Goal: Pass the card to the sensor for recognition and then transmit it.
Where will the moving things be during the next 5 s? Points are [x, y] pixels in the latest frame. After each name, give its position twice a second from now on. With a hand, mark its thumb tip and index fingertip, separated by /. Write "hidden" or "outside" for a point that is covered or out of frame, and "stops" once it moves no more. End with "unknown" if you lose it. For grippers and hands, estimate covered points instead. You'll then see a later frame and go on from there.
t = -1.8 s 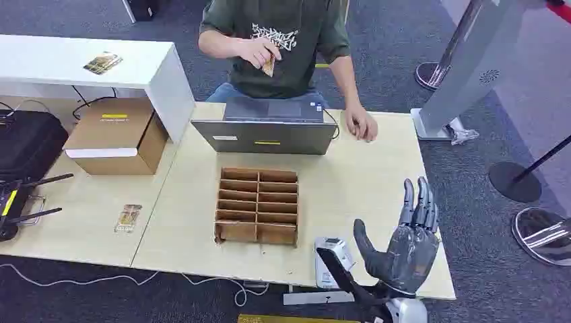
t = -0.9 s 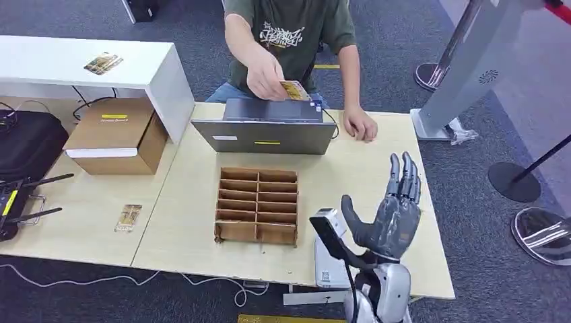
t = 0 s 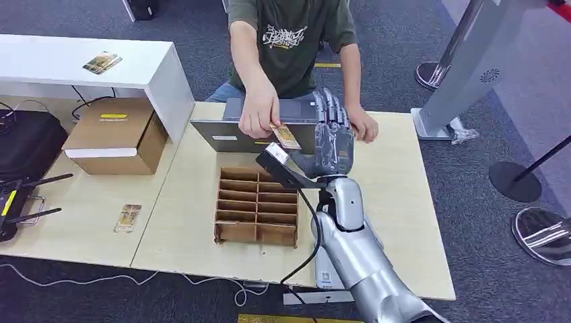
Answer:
gold printed card: [285, 136] [289, 133] [298, 132] [308, 126] [309, 128] [308, 132] [308, 137] [325, 141] [351, 169] [376, 228] [365, 261]
robot hand: [291, 153]/[317, 93] [293, 145]/[322, 85] [299, 144]/[330, 83] [308, 137]/[321, 102] [313, 137]/[320, 111] [318, 140]/[323, 118] [323, 143]/[326, 124] [339, 147]/[341, 128] [360, 173]/[365, 157] [380, 231]/[388, 218] [371, 266]/[378, 250]
human hand on the left: [277, 123]/[269, 131] [280, 124]/[271, 130] [289, 123]/[279, 129] [298, 119]/[290, 124] [263, 91]/[258, 98] [217, 58]/[216, 67] [171, 25]/[173, 36] [169, 21]/[171, 33] [166, 19]/[170, 32] [166, 20]/[169, 34] [170, 23]/[171, 36]
human hand on the right: [352, 134]/[360, 139] [354, 134]/[361, 139] [356, 134]/[363, 139] [358, 133]/[365, 138] [354, 130]/[361, 136] [349, 127]/[356, 133] [344, 123]/[352, 129] [336, 115]/[346, 124] [331, 110]/[342, 120] stops

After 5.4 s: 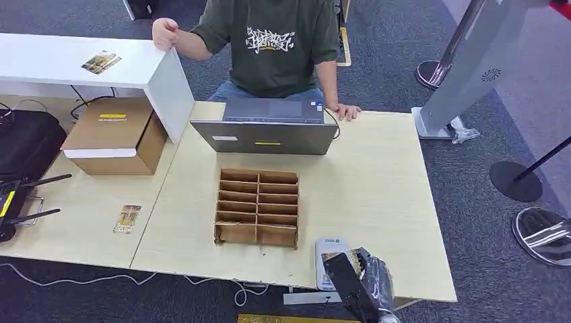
gold printed card: [342, 262] [350, 258] [358, 253] [367, 249] [361, 249] [347, 248] [342, 251] [343, 255] [344, 255] [347, 248] [357, 230]
robot hand: [352, 267]/[356, 252] [359, 262]/[364, 247] [366, 258]/[372, 243] [374, 253]/[380, 238] [368, 254]/[373, 237] [355, 252]/[358, 234] [350, 255]/[354, 238] [350, 259]/[354, 243] [351, 259]/[355, 244] [353, 251]/[359, 236] [360, 230]/[368, 220]

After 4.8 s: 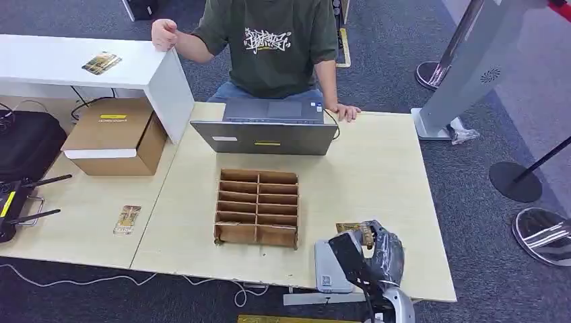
gold printed card: [355, 235] [359, 224] [362, 197] [350, 169] [300, 125] [266, 109] [256, 108] [285, 101] [310, 90] [308, 77] [288, 65]
robot hand: [358, 235]/[367, 224] [363, 224]/[371, 215] [363, 199]/[368, 190] [351, 172]/[356, 163] [300, 130]/[306, 123] [268, 118]/[265, 106] [255, 119]/[248, 105] [280, 109]/[274, 96] [304, 97]/[299, 84] [314, 92]/[308, 65] [317, 92]/[308, 45]
human hand on the left: [175, 27]/[176, 38] [175, 27]/[176, 38] [175, 27]/[176, 38] [173, 26]/[175, 37] [171, 26]/[172, 37] [172, 26]/[173, 37] [175, 24]/[176, 36] [183, 16]/[184, 27] [205, 65]/[201, 72] [216, 100]/[210, 105] [214, 100]/[209, 105]
human hand on the right: [332, 111]/[341, 120] [332, 111]/[341, 120] [332, 103]/[340, 113] [331, 74]/[333, 90] [312, 80]/[317, 101] [268, 86]/[277, 97] [250, 80]/[248, 89] [273, 90]/[273, 102] [297, 85]/[296, 99] [300, 70]/[299, 87] [287, 55]/[289, 75]

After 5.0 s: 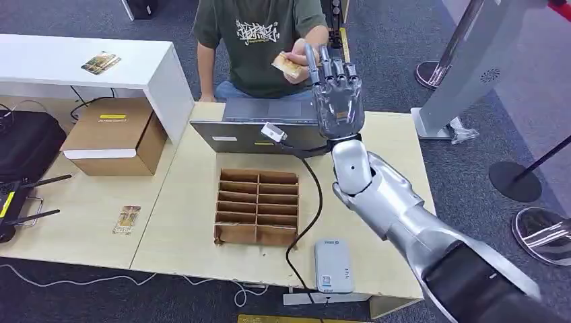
gold printed card: [288, 65] [177, 32] [158, 46] stops
robot hand: [317, 92]/[308, 45] [327, 91]/[319, 42] [325, 93]/[317, 52] [359, 86]/[370, 31] [441, 81]/[470, 33] [473, 97]/[505, 52] [429, 140]/[471, 97] [398, 186]/[441, 145] [385, 216]/[424, 175] [381, 234]/[424, 192] [363, 242]/[400, 197]
human hand on the right: [287, 55]/[289, 75] [180, 23]/[176, 21] [167, 41]/[158, 42] [231, 63]/[223, 66] [267, 82]/[271, 91] [274, 91]/[287, 104] stops

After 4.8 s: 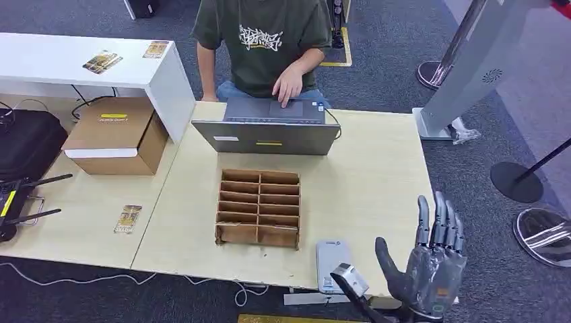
robot hand: [379, 240]/[422, 197] [340, 246]/[367, 197] [304, 250]/[319, 196] [289, 249]/[297, 195] [280, 245]/[287, 193] [276, 244]/[283, 192] [276, 246]/[282, 195] [280, 249]/[284, 199] [282, 252]/[285, 203] stops
human hand on the right: [273, 93]/[283, 106] [274, 92]/[284, 105] [274, 91]/[285, 104] [274, 90]/[284, 104] [273, 90]/[284, 105] [273, 90]/[283, 105] [272, 89]/[282, 104] [274, 81]/[276, 89] [284, 43]/[282, 41] outside [278, 7]/[282, 0]

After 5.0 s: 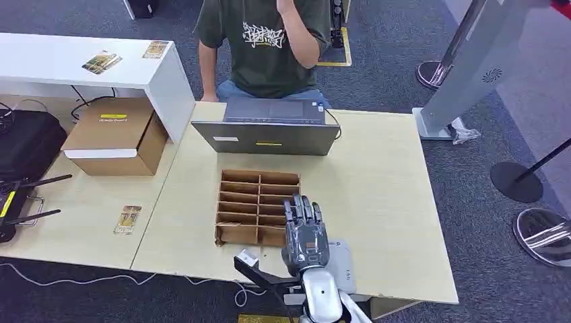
robot hand: [285, 251]/[286, 202] [293, 255]/[295, 204] [291, 254]/[293, 204] [289, 254]/[291, 204] [284, 253]/[285, 204] [279, 252]/[278, 203] [273, 251]/[270, 202] [276, 250]/[275, 200] [280, 249]/[282, 198] [288, 250]/[289, 202] [292, 251]/[294, 206]
human hand on the right: [278, 7]/[282, 0] [275, 3]/[278, 0] [304, 42]/[310, 43] [334, 81]/[341, 86] [358, 101]/[368, 107] [381, 118]/[394, 122] [403, 134]/[419, 137] stops

